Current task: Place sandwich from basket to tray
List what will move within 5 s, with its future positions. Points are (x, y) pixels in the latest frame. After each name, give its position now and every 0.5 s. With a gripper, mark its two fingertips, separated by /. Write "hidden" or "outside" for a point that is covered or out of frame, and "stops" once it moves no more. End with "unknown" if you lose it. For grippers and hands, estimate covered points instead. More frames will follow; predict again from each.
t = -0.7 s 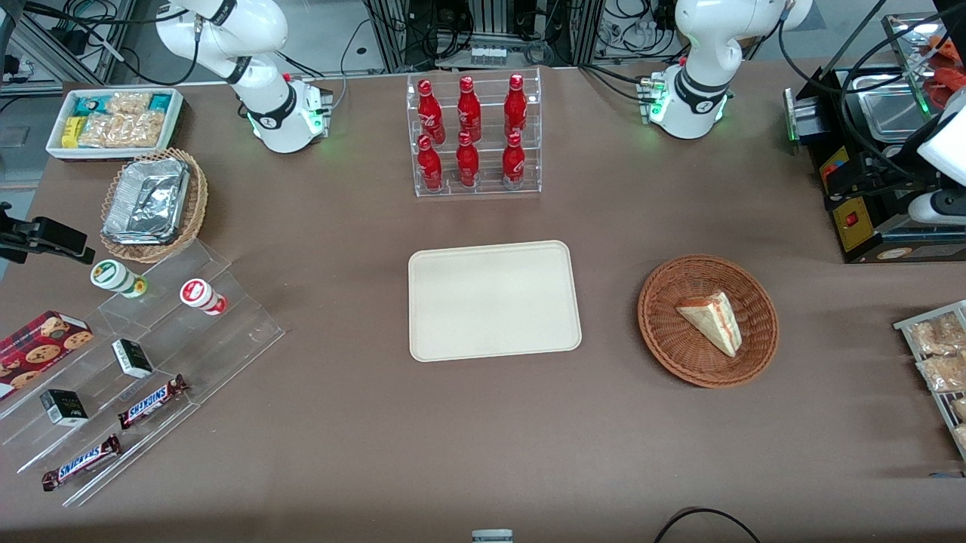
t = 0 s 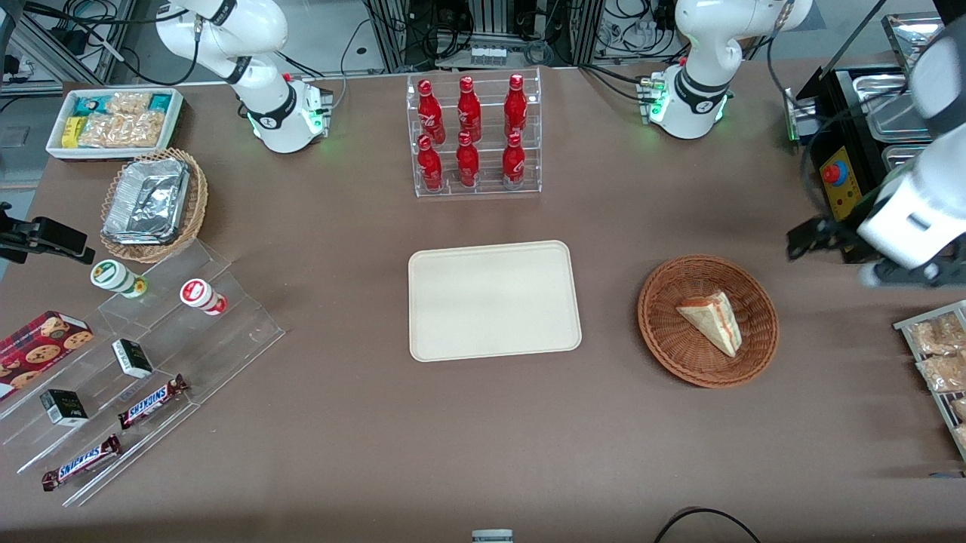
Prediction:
triangular sandwich: (714, 321) (714, 321) (714, 321) (714, 322) (709, 325) (637, 318) (565, 311) (513, 308) (495, 312) stops
gripper: (792, 255)/(852, 255) (736, 312)/(775, 291) (713, 311)/(742, 285) (701, 318)/(728, 294) (713, 317)/(725, 307) (710, 291)/(718, 288) (568, 274)/(576, 273) (501, 284)/(508, 284) (486, 298)/(493, 298) (477, 299)/(499, 298) (487, 305)/(533, 291)

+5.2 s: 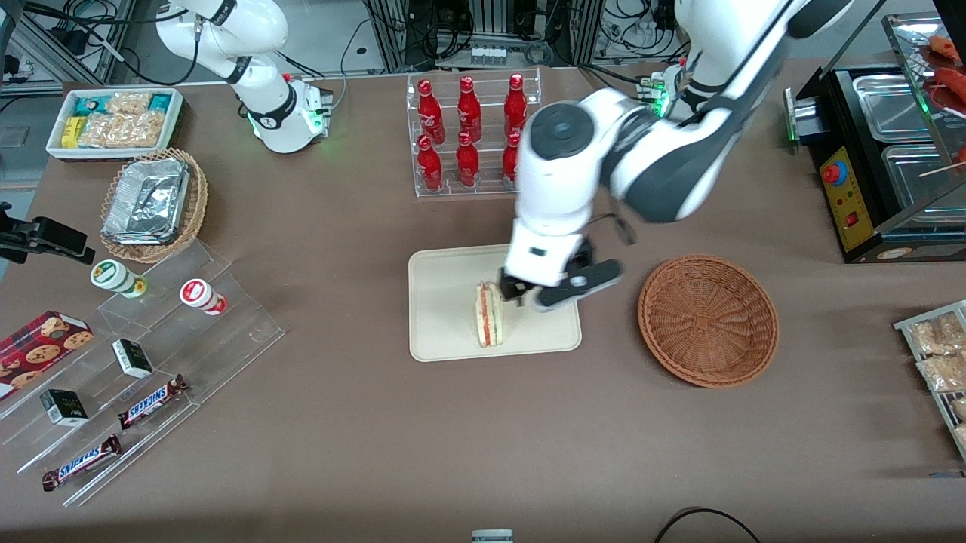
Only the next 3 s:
gripper: (523, 303)/(570, 282) (645, 292)/(694, 265) (774, 254)/(833, 237) (809, 248)/(870, 239) (831, 224)/(893, 214) (842, 219)/(904, 213) (832, 232)/(894, 228)

